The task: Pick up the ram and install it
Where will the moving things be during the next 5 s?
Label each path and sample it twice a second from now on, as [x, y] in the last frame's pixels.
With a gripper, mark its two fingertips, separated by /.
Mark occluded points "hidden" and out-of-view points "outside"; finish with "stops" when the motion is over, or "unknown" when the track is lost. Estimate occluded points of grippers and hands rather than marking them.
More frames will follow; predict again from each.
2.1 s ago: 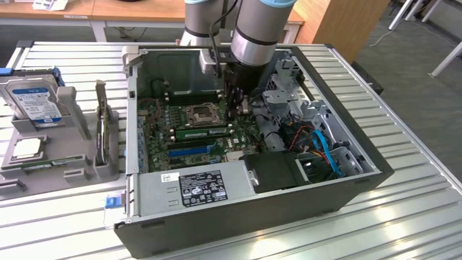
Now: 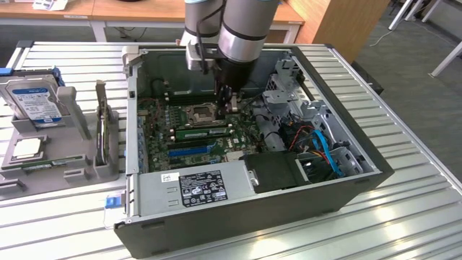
black robot gripper: [220, 119]/[220, 116] [213, 120]/[213, 117] [206, 120]/[206, 118] [201, 121]/[201, 118] [198, 121]/[198, 118] [197, 122]/[197, 119] [197, 122]/[197, 119] [196, 123]/[196, 120] stops

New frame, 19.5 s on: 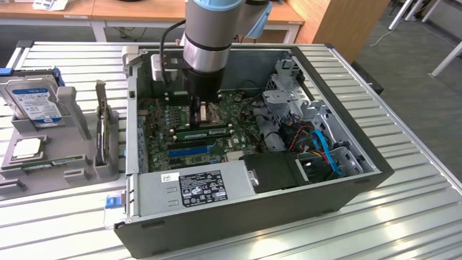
black robot gripper: [195, 127]/[195, 124] [195, 123]/[195, 120] [195, 118]/[195, 115] [196, 114]/[196, 111] [196, 109]/[196, 106] [196, 103]/[196, 101] [197, 100]/[197, 97] [197, 99]/[197, 96] [202, 98]/[202, 95] [208, 98]/[208, 95] [214, 98]/[214, 95]

